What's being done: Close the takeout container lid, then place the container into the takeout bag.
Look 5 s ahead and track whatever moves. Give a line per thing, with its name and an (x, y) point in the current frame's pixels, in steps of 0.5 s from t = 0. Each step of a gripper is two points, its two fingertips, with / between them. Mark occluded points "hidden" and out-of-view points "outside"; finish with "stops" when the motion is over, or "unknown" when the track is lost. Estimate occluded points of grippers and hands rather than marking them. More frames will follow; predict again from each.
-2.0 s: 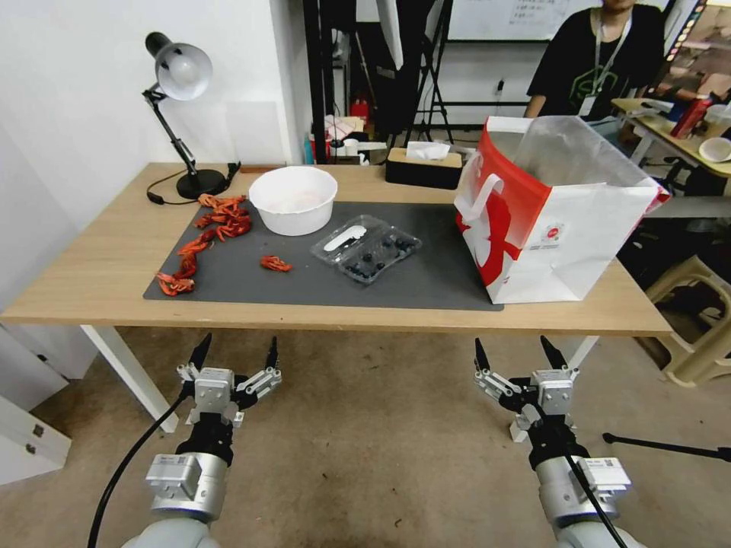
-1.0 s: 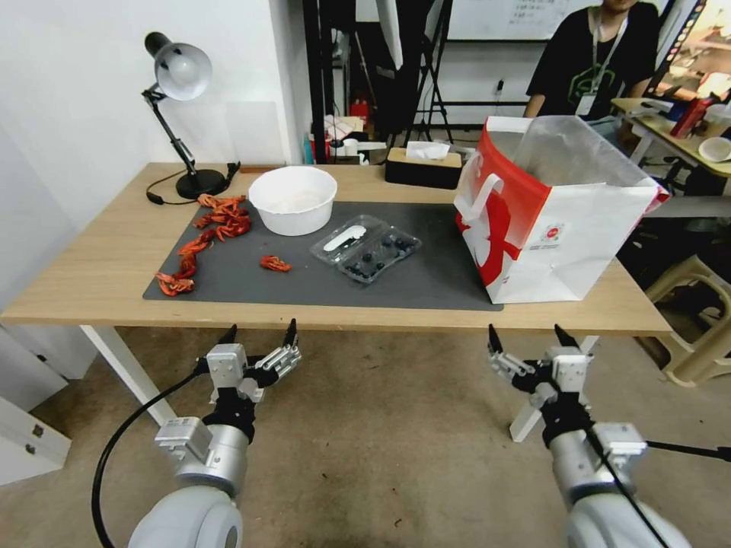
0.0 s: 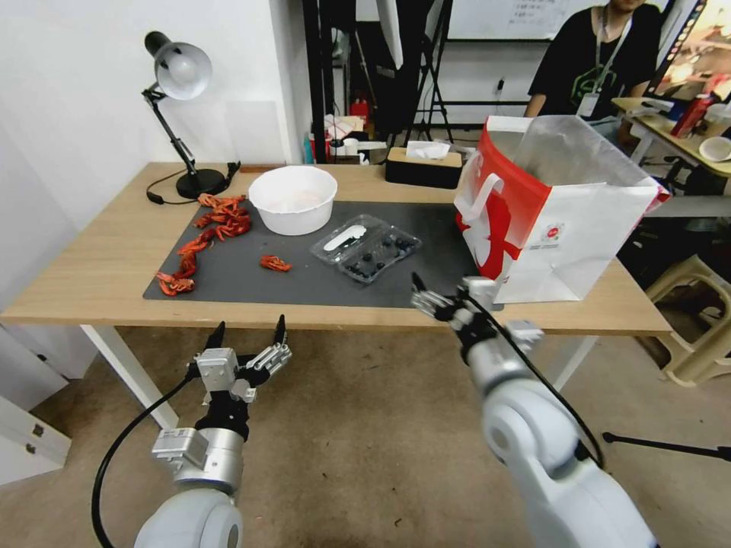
robot's left gripper: (227, 324)/(283, 317) (219, 326)/(276, 319) (215, 328)/(273, 321) (214, 330)/(272, 322) (215, 328)/(273, 320) (218, 328)/(275, 320) (219, 328)/(275, 320) (217, 330)/(273, 321) (212, 331)/(269, 321) (214, 329)/(271, 320) (276, 309)/(316, 295)
robot's right gripper: (466, 275)/(416, 274) (416, 264)/(369, 263) (409, 269)/(363, 268) (415, 273)/(369, 272) (429, 276)/(383, 274) (448, 277)/(402, 273) (455, 261)/(408, 255) (495, 233)/(434, 239) (535, 303)/(463, 307) (513, 333)/(446, 337) (512, 334)/(446, 337)

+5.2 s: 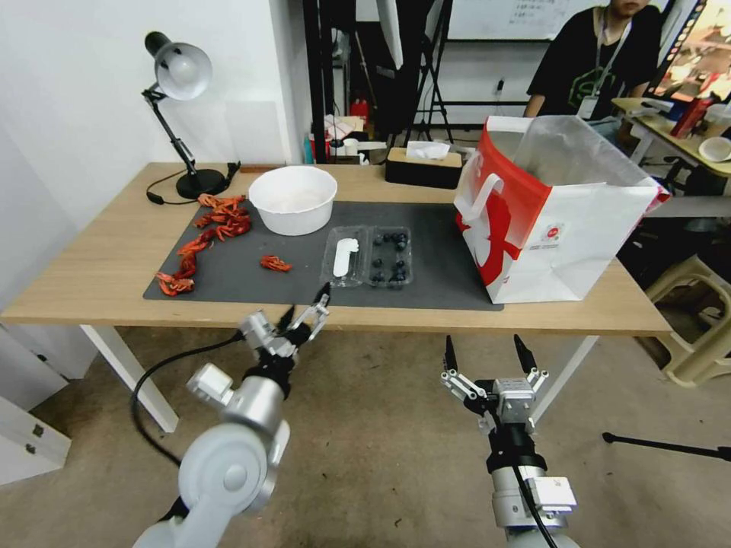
clear plastic takeout container: (367, 257) (367, 257) (367, 257) (367, 257) (375, 253) (383, 251) (389, 251) stops
robot's left gripper: (299, 307)/(331, 286) (352, 300)/(370, 265) (360, 293)/(376, 255) (345, 286)/(361, 250) (343, 266)/(368, 239) (362, 243)/(392, 221) (391, 244)/(411, 210) (394, 260)/(406, 237) (395, 260)/(398, 256) (398, 265)/(398, 265) (397, 264)/(397, 264)
robot's right gripper: (514, 337)/(449, 338) (523, 340)/(458, 339) (532, 338)/(466, 336) (534, 336)/(467, 334) (533, 337)/(467, 334) (533, 339)/(466, 336) (537, 341)/(470, 338) (536, 342)/(469, 338) (536, 336)/(470, 331) (525, 302)/(471, 290) (475, 277)/(436, 259)

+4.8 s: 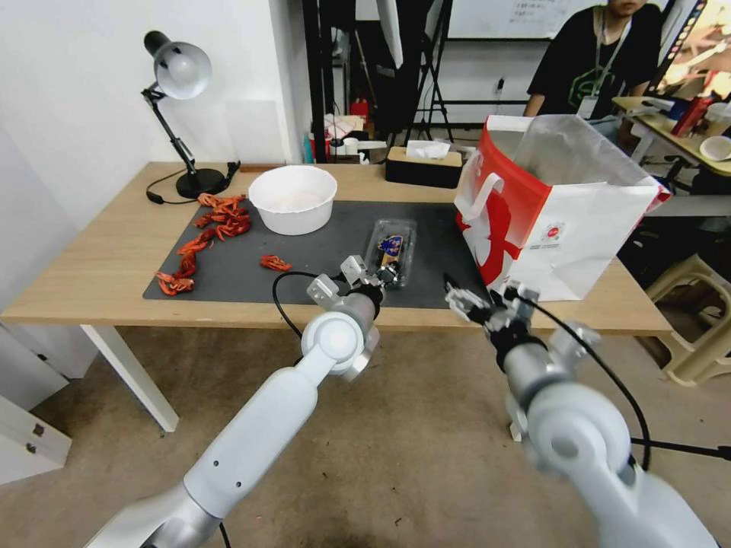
clear plastic takeout container: (389, 252) (389, 252) (389, 252) (389, 252) (393, 253) (393, 253) (393, 251) (398, 219) (496, 116) (573, 114) hidden
robot's left gripper: (397, 264)/(397, 264) (396, 265)/(396, 265) (393, 267)/(393, 266) (392, 266)/(392, 265) (367, 253)/(370, 251) (291, 248)/(322, 249) (221, 295)/(274, 297) (208, 325)/(260, 324) (205, 329)/(258, 326) (211, 323)/(264, 321) (213, 321)/(266, 320)
robot's right gripper: (490, 290)/(447, 275) (448, 266)/(413, 246) (426, 261)/(397, 243) (408, 259)/(396, 252) (404, 255)/(404, 255) (404, 254)/(404, 254) (405, 251)/(405, 251) (405, 238)/(405, 238) (494, 115)/(494, 115) (617, 101)/(617, 101) (613, 128)/(588, 113)

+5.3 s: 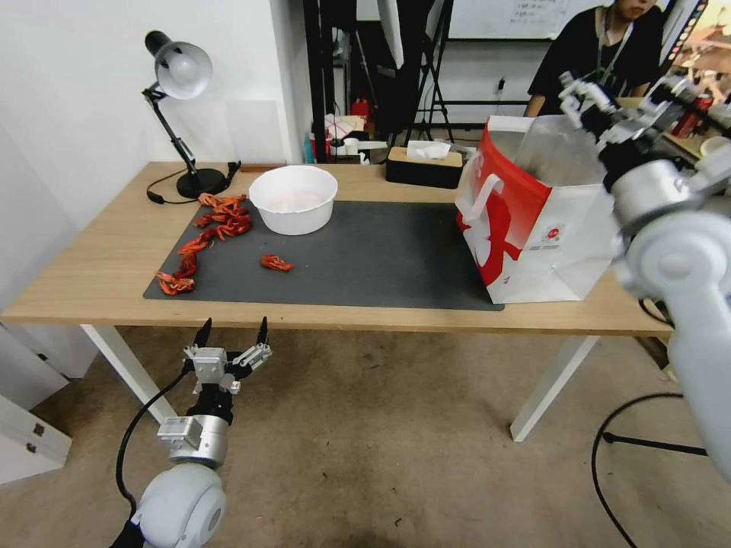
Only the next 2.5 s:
robot's right gripper: (601, 82)/(566, 58) (522, 182)/(458, 201) (529, 284)/(464, 296) (517, 333)/(458, 338) stops

